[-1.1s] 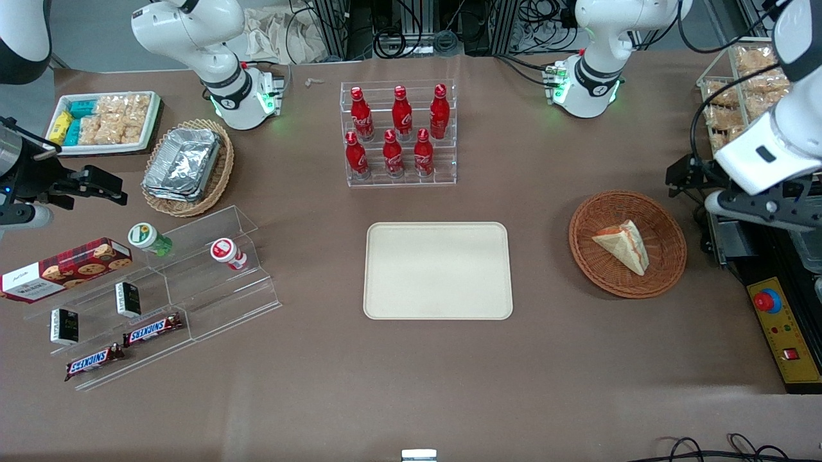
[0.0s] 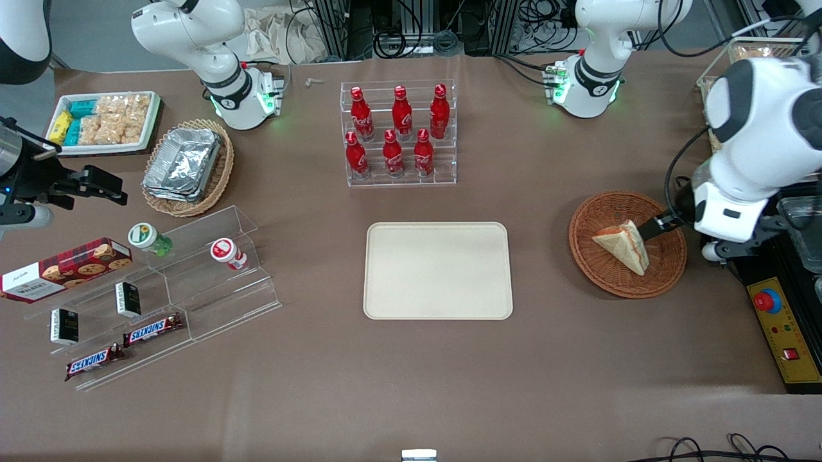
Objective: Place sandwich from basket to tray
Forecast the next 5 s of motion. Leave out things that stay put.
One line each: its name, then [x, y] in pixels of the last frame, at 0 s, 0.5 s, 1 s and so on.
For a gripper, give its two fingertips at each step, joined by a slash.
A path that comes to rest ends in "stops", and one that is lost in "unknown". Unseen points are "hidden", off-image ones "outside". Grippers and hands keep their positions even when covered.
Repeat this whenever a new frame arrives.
wrapped triangular sandwich: [624, 245] [624, 245] [624, 245] [624, 245] [624, 245] [626, 245] [628, 245] [647, 227] [587, 233] [521, 244] [496, 265]
gripper: [643, 238]/[680, 219] [626, 237]/[650, 211] [626, 248]/[644, 221] [621, 252]/[637, 225] [625, 255]/[639, 227] [624, 249]/[630, 237] [628, 244]/[632, 238] [650, 222]/[654, 217] [613, 208]/[620, 205] [525, 231]/[532, 230] [494, 257]/[500, 256]

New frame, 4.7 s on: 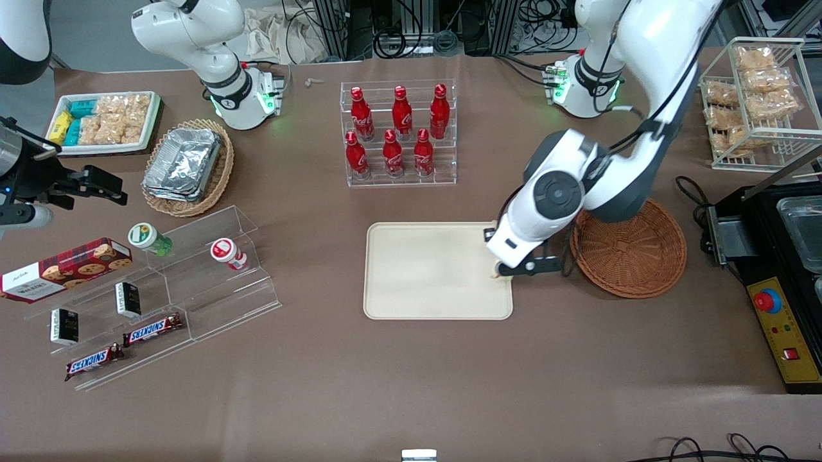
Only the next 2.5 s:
wrapped triangular sandwich: [502, 254] [493, 270] stops
gripper: [504, 241]/[511, 240] [493, 262]/[499, 261] [486, 266]/[501, 265] [479, 276]/[516, 272] [527, 256]/[570, 250] [642, 208]/[691, 212]

